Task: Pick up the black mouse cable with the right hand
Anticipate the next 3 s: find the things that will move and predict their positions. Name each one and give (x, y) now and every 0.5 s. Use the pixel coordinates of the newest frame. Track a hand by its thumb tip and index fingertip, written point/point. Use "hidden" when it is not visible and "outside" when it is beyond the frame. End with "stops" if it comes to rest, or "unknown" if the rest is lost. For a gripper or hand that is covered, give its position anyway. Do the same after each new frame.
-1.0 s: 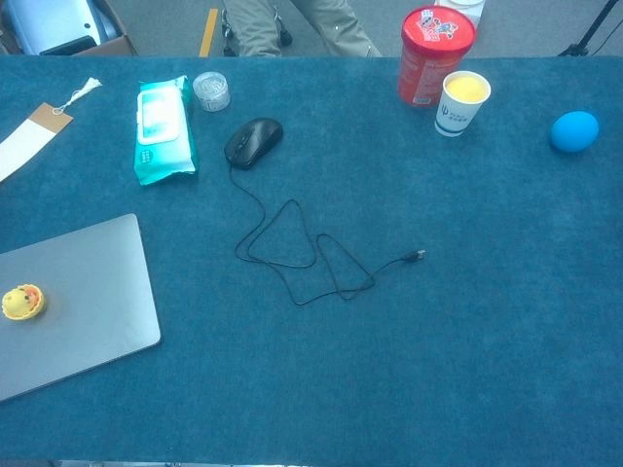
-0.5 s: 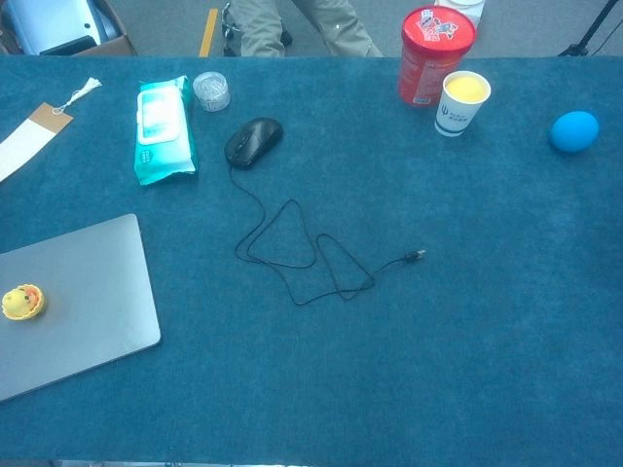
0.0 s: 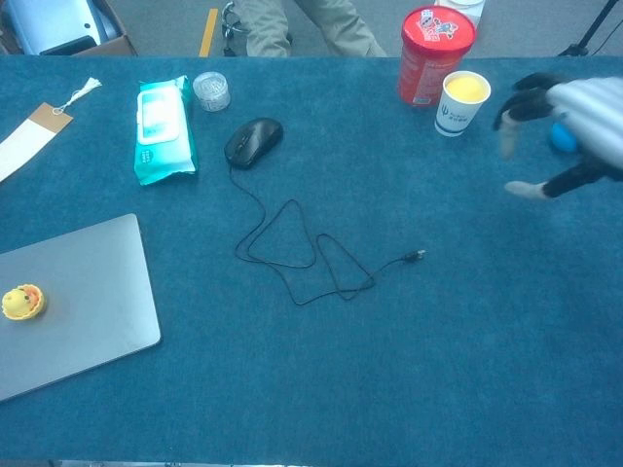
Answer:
black mouse cable: (304, 251) (304, 251) (304, 251) (304, 251) (304, 250) (300, 240) (290, 208)
five-fingered robot hand: (507, 187)/(507, 157) (432, 240)/(425, 219) (423, 266)/(416, 249) (416, 264)/(409, 249) (415, 260)/(409, 249) (403, 232)/(400, 224) (371, 158)/(369, 148)

